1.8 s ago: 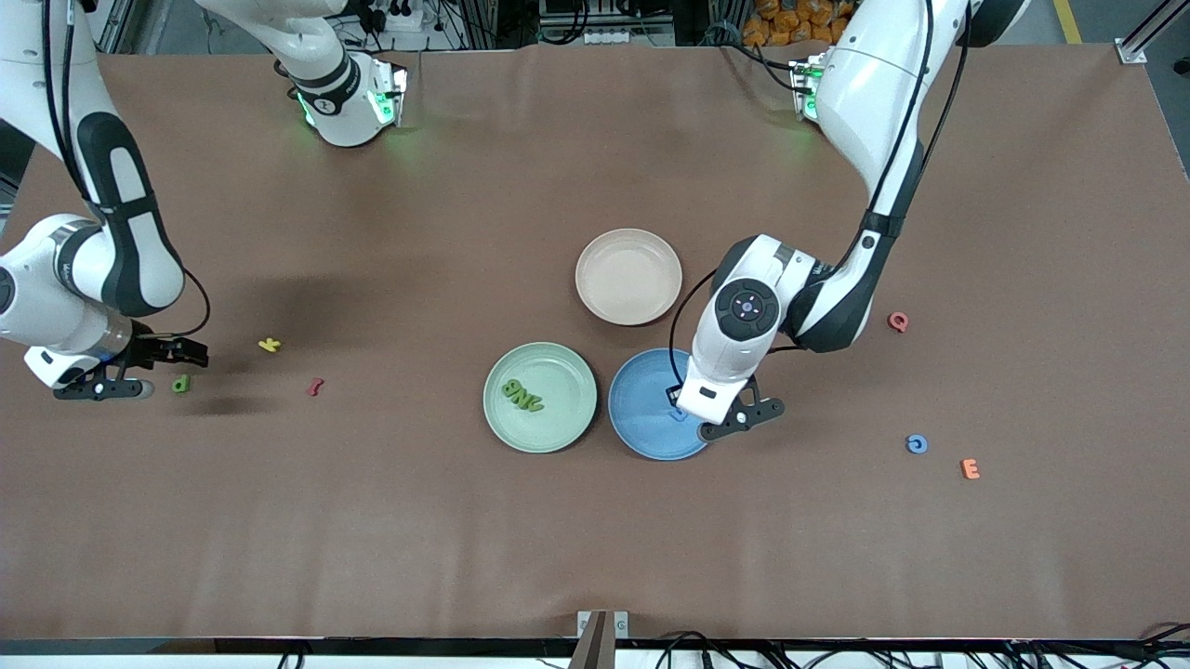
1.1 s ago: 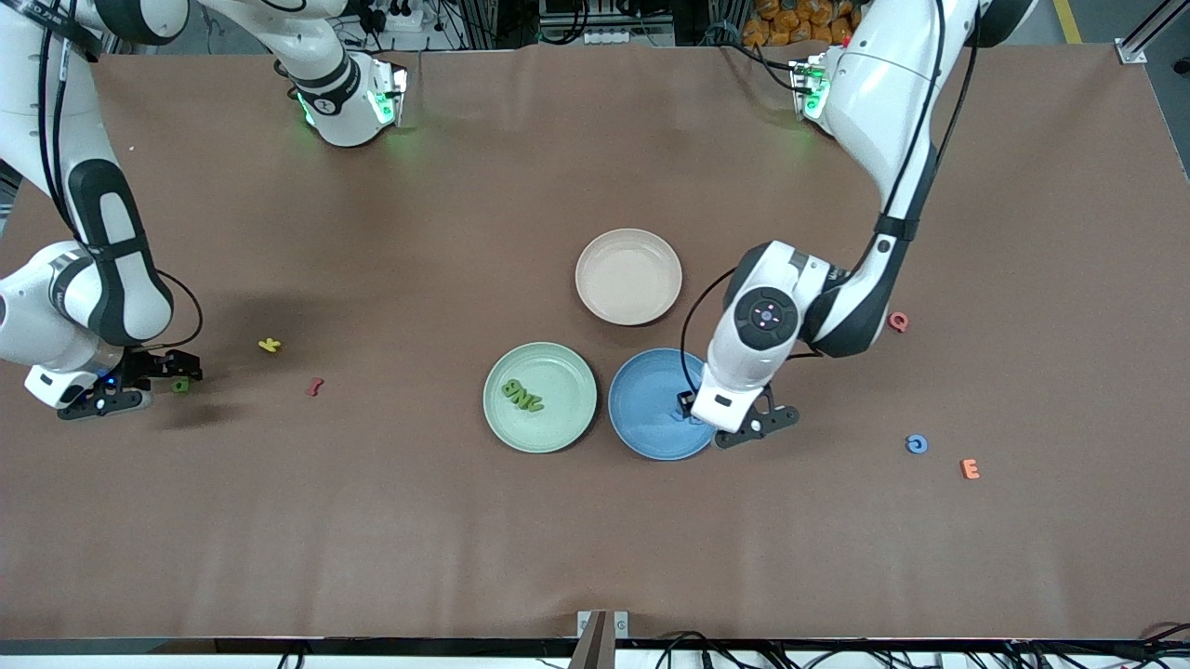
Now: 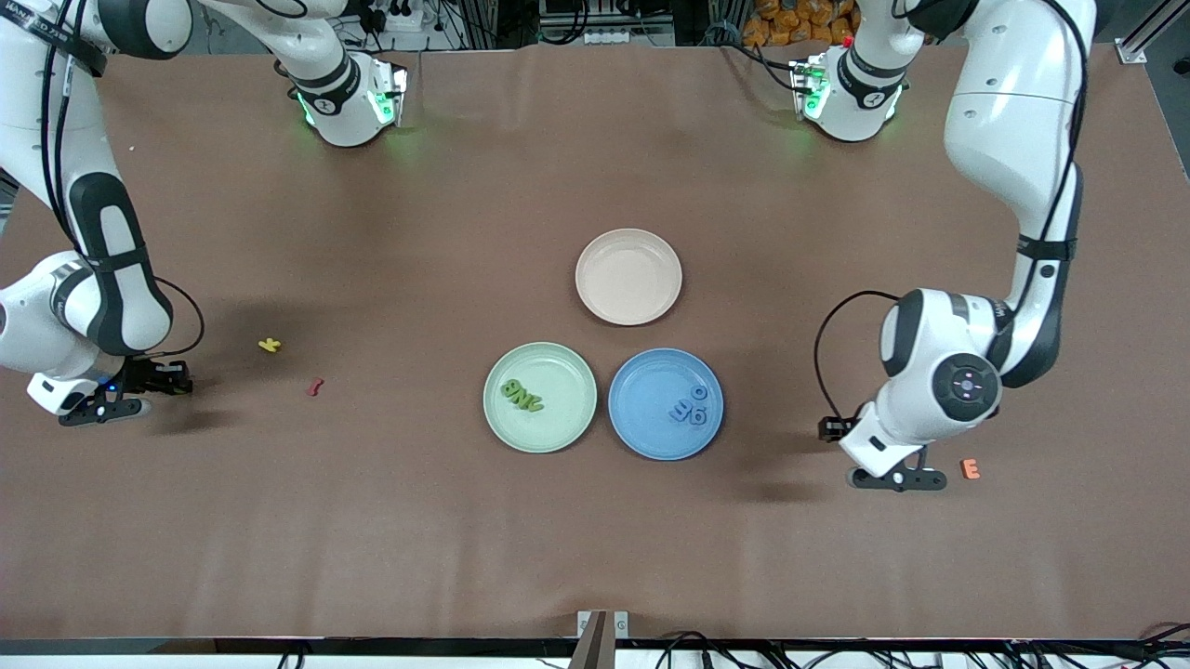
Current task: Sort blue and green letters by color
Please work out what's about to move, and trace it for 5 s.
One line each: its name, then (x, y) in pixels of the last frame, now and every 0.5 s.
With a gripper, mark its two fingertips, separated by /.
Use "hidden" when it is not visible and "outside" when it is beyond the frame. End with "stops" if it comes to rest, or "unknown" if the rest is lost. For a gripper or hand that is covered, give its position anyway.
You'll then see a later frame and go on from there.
round blue letter: hidden hidden hidden hidden (917, 444) (917, 444) (917, 444) (917, 444) (912, 446) (905, 450) (860, 444)
robot's left gripper: (833, 439)/(874, 440) (883, 442)/(925, 446) (901, 451)/(941, 456) (899, 452)/(938, 455) (897, 446)/(935, 447) (901, 442)/(937, 443) (905, 444)/(931, 444) (907, 447)/(927, 447) (906, 448)/(925, 448) (896, 452)/(915, 453) (853, 447)/(872, 447)
robot's right gripper: (175, 389)/(188, 386) (205, 397)/(218, 395) (260, 401)/(273, 402) (346, 402)/(358, 407) (449, 383)/(458, 393) (509, 378)/(516, 390) (529, 364)/(543, 391) (486, 370)/(510, 412) (400, 373)/(432, 409) (327, 374)/(364, 404) (282, 349)/(322, 371)

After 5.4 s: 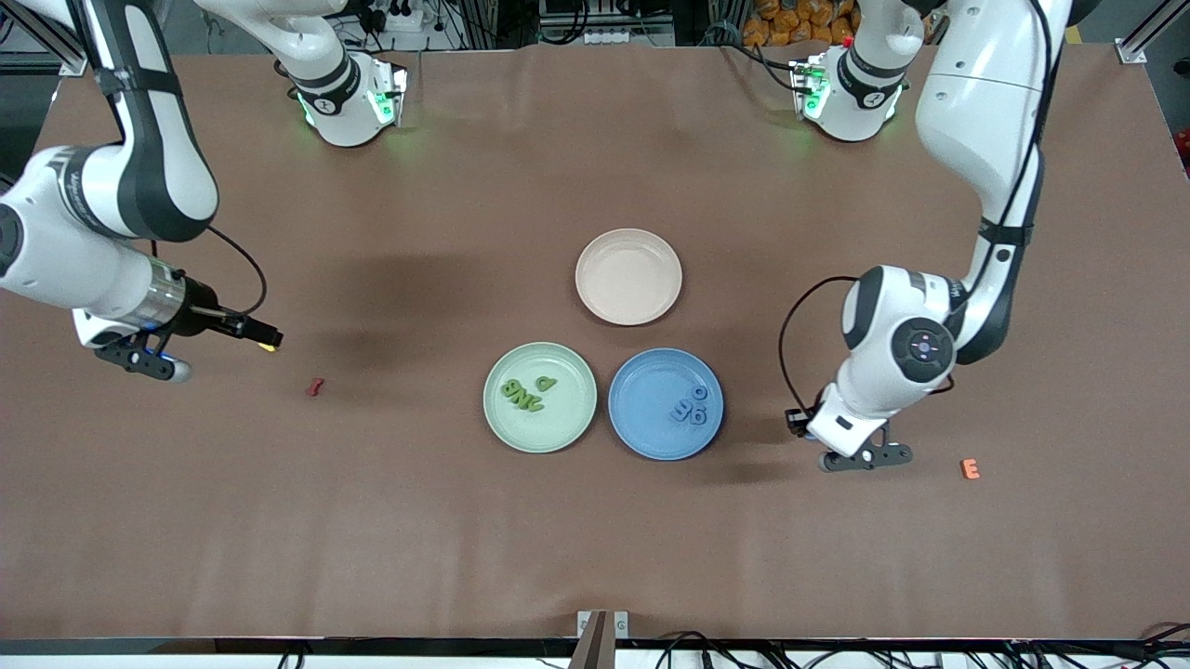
round blue letter: (803, 429) hidden hidden (688, 380) stops
robot's left gripper: (800, 433)/(819, 431) (737, 413)/(756, 409) (701, 398)/(719, 392) (693, 399)/(726, 388) (705, 410)/(750, 393) (769, 431)/(816, 419) (835, 442)/(884, 435) (893, 448)/(944, 443) (928, 450)/(988, 446) (972, 425)/(1039, 420) (1008, 341)/(1082, 337)
robot's right gripper: (235, 325)/(280, 340) (186, 306)/(243, 313) (87, 290)/(162, 289) (40, 264)/(130, 257) (58, 269)/(141, 264) stops

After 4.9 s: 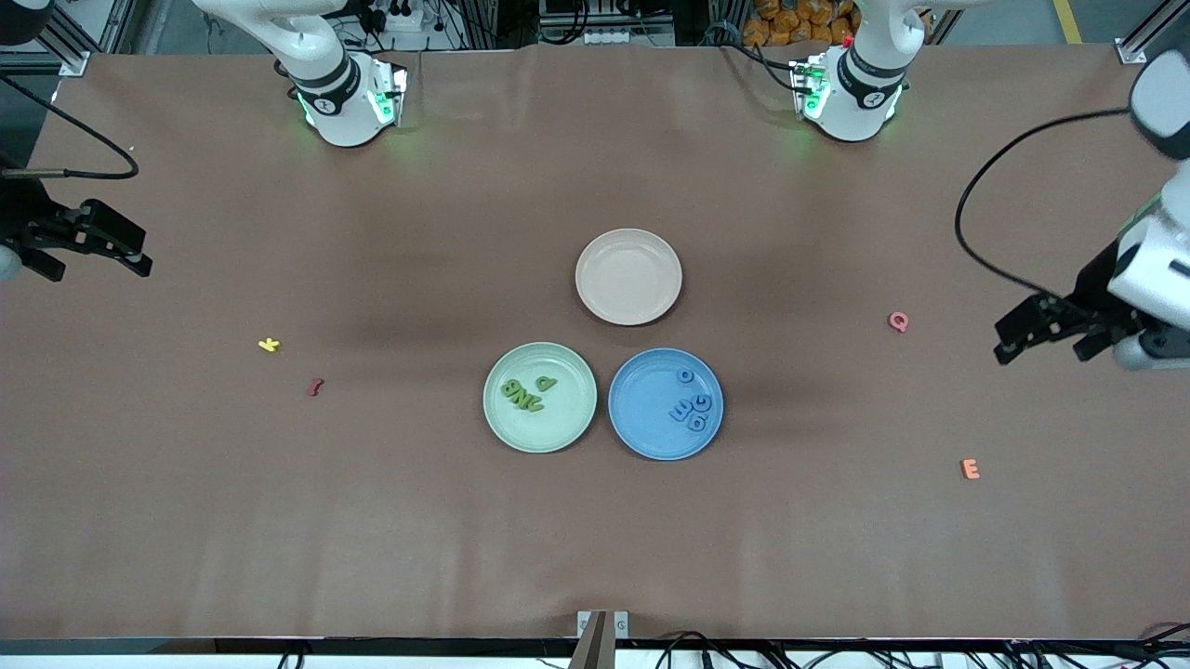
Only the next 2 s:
robot's left gripper: (1002, 361)/(1074, 357) (1028, 275)/(1105, 271) (1022, 235)/(1099, 232) (1008, 219)/(1083, 217) (1006, 221)/(1081, 220)

